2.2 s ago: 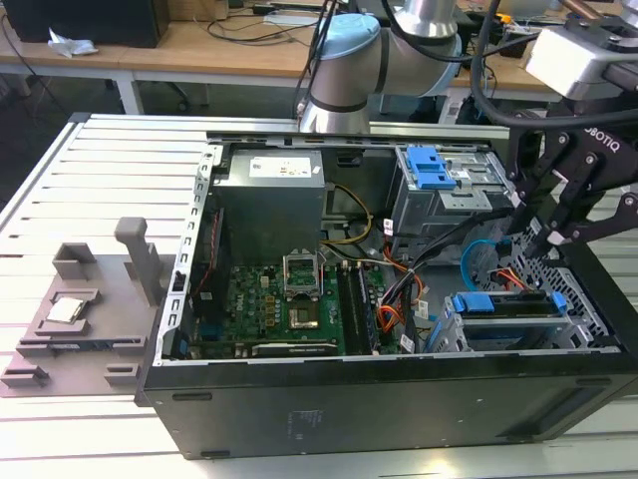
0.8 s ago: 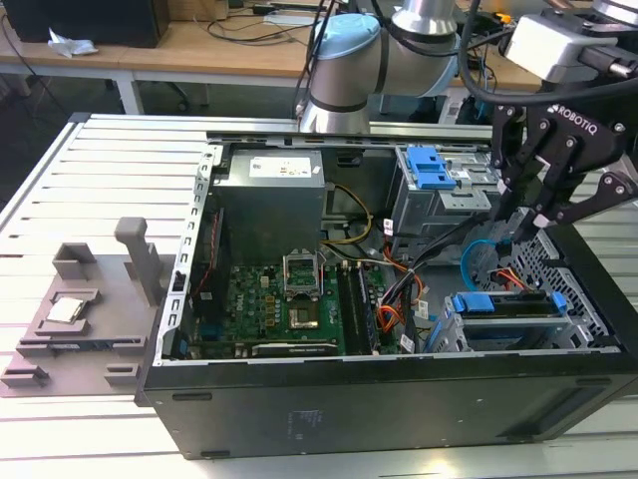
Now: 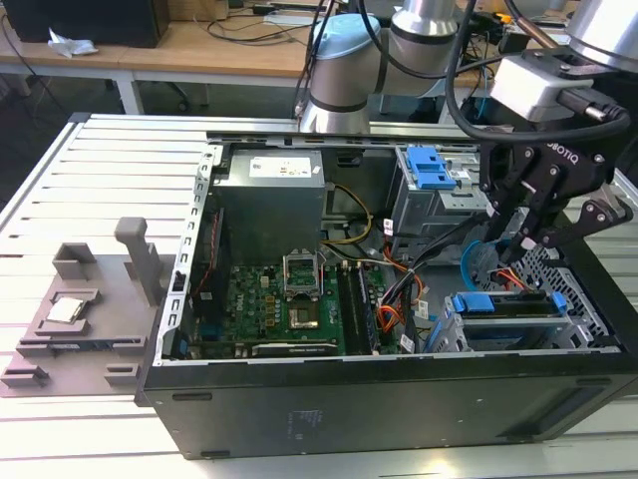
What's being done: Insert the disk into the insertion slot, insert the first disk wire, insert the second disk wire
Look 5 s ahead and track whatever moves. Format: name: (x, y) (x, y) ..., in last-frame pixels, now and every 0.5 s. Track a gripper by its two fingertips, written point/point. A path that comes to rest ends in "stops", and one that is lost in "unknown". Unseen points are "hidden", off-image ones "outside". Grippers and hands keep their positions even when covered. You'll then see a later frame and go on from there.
gripper: (490, 240)/(509, 259) (496, 246)/(504, 254) (496, 246)/(504, 254) (493, 244)/(507, 257) (496, 250)/(510, 263) (496, 250)/(510, 263) (500, 254)/(505, 258) (500, 253)/(505, 258) (497, 251)/(501, 256) (496, 254)/(500, 259) (494, 256)/(497, 261)

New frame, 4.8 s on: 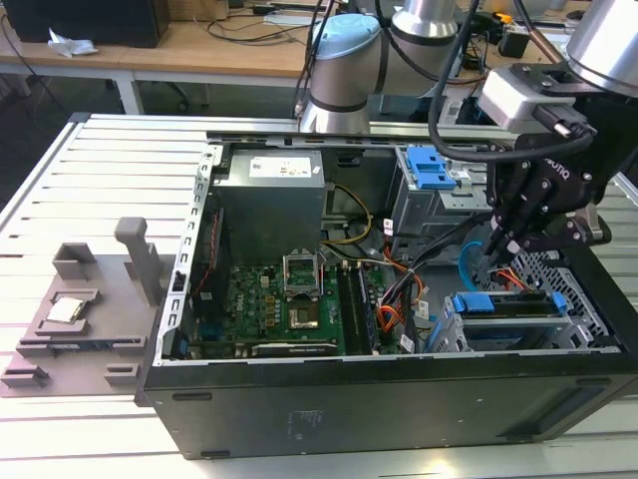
blue SATA cable: (471, 259) (472, 259) (473, 261) (474, 265) (475, 267) (478, 268) (482, 268) stops
gripper: (494, 255)/(498, 260) (494, 256)/(497, 261) (495, 261)/(498, 266) (498, 273)/(501, 278) (501, 281)/(504, 287) (505, 283)/(508, 289) (513, 286)/(516, 292) (513, 289)/(515, 294) (512, 289)/(515, 295) (513, 292)/(516, 297) (513, 287)/(519, 298)

